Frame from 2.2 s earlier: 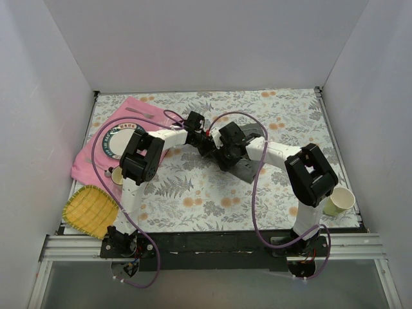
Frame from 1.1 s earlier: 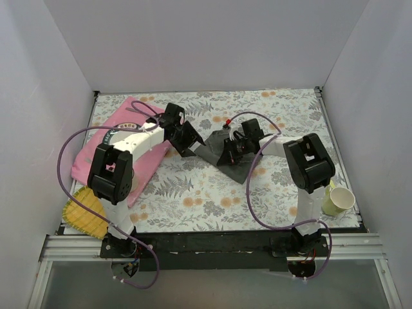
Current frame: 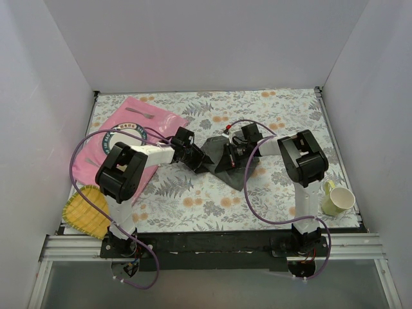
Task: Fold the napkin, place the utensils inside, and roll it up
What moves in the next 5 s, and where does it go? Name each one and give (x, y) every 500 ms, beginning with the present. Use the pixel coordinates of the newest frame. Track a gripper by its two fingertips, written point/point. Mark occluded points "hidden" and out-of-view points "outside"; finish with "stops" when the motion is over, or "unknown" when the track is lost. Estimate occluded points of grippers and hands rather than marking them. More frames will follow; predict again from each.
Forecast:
robot's left gripper: (208, 170)/(213, 163) (209, 168)/(212, 164) (209, 169)/(213, 164) (209, 170)/(213, 165) (210, 168)/(213, 164) (204, 167)/(213, 158) (197, 162)/(210, 151) (212, 160)/(215, 157) stops
robot's right gripper: (215, 172)/(215, 172) (216, 170)/(218, 170) (218, 171)/(227, 164) (214, 178)/(222, 170) (218, 173)/(219, 172) (217, 172)/(217, 172) (215, 171)/(215, 171) (218, 172)/(218, 172) (219, 172)/(219, 172) (221, 169)/(223, 170) (220, 167)/(228, 160)

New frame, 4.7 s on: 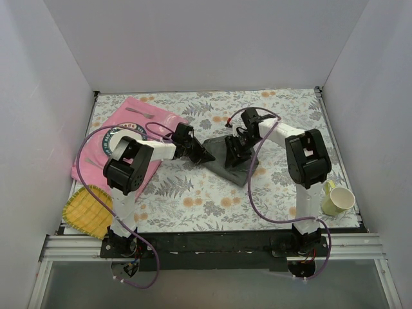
dark grey napkin: (231, 159) (233, 160) (232, 159) (230, 161) (227, 163) (225, 164) stops
robot's left gripper: (213, 159)/(214, 158) (213, 160)/(213, 159) (212, 160)/(213, 159) (203, 152)/(205, 150) (199, 142)/(203, 138) (207, 158)/(209, 156) (207, 159)/(209, 157) (208, 159)/(209, 158) (208, 160)/(209, 158) (204, 156)/(208, 152) (193, 138)/(199, 131)
robot's right gripper: (225, 166)/(232, 166) (215, 171)/(223, 162) (219, 174)/(223, 169) (216, 173)/(216, 172) (211, 175)/(211, 175) (211, 176)/(212, 176) (213, 176)/(214, 177) (213, 170)/(224, 164) (207, 176)/(216, 167) (213, 172)/(214, 171) (211, 171)/(212, 170)

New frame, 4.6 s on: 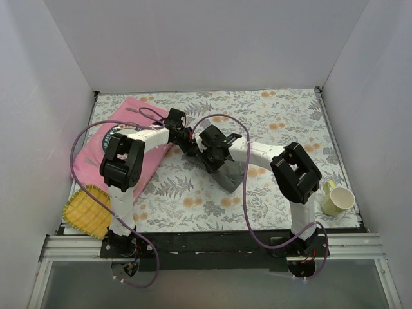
dark grey napkin: (225, 165) (225, 166) (225, 167) (227, 167) (228, 167) (229, 167) (228, 167) (227, 167) (223, 171) (222, 175) (223, 177)
robot's left gripper: (201, 154)/(206, 149) (195, 139)/(201, 132) (209, 153)/(213, 148) (208, 158)/(212, 153) (209, 158)/(213, 153) (209, 158)/(213, 153) (209, 158)/(213, 154) (207, 157)/(213, 150) (196, 134)/(203, 125) (203, 159)/(209, 150) (203, 163)/(210, 154)
robot's right gripper: (210, 170)/(211, 169) (211, 171)/(212, 170) (212, 173)/(213, 173) (217, 173)/(222, 172) (232, 183)/(240, 178) (219, 176)/(233, 164) (212, 174)/(219, 167) (216, 171)/(218, 169) (208, 175)/(210, 174) (210, 180)/(211, 180) (211, 180)/(213, 180)

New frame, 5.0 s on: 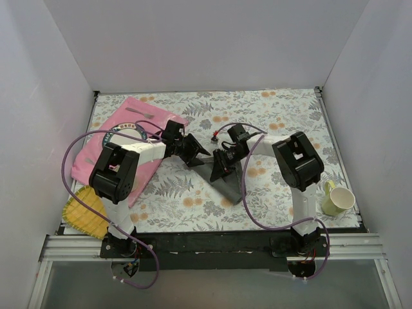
robot's left gripper: (203, 163)/(210, 155) (203, 164)/(210, 157) (205, 165)/(211, 157) (205, 164)/(212, 156) (206, 163)/(212, 155) (200, 144)/(208, 135) (198, 157)/(205, 148) (204, 167)/(211, 158) stops
robot's right gripper: (211, 180)/(213, 180) (221, 184)/(228, 181) (233, 194)/(241, 190) (214, 185)/(225, 172) (221, 187)/(226, 179) (220, 185)/(222, 183) (212, 186)/(214, 186) (213, 186)/(215, 186) (226, 191)/(235, 187) (235, 196)/(242, 192) (214, 186)/(225, 176)

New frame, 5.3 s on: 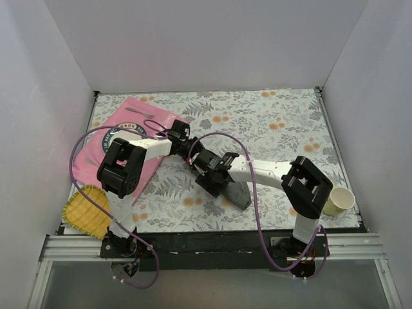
robot's left gripper: (206, 168)/(213, 159) (205, 162)/(213, 153) (200, 147)/(211, 135) (207, 164)/(217, 153) (206, 148)/(217, 138) (213, 161)/(221, 149) (211, 163)/(219, 151) (209, 159)/(217, 148) (210, 173)/(217, 164) stops
robot's right gripper: (216, 192)/(225, 181) (223, 187)/(225, 185) (219, 186)/(220, 186) (219, 188)/(221, 188) (221, 188)/(222, 188) (222, 190)/(225, 190) (222, 190)/(226, 190) (223, 189)/(224, 189) (223, 187)/(229, 187) (237, 196)/(246, 193) (235, 194)/(245, 190)

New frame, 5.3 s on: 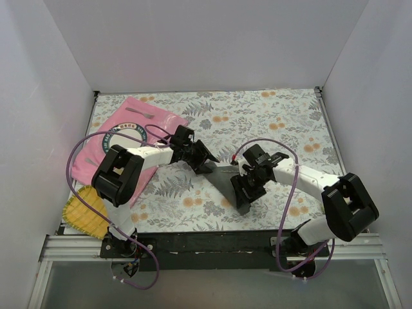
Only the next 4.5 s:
robot's left gripper: (212, 171)/(219, 162) (212, 170)/(219, 161) (212, 170)/(219, 161) (212, 170)/(219, 161) (202, 164)/(211, 152) (190, 149)/(199, 137) (208, 162)/(215, 151) (215, 166)/(222, 155) stops
robot's right gripper: (238, 206)/(248, 201) (237, 193)/(249, 186) (220, 194)/(231, 182) (223, 193)/(231, 183) (226, 187)/(230, 183) (216, 186)/(219, 184) (223, 188)/(224, 188) (225, 187)/(227, 188) (234, 193)/(240, 191) (229, 188)/(241, 179)

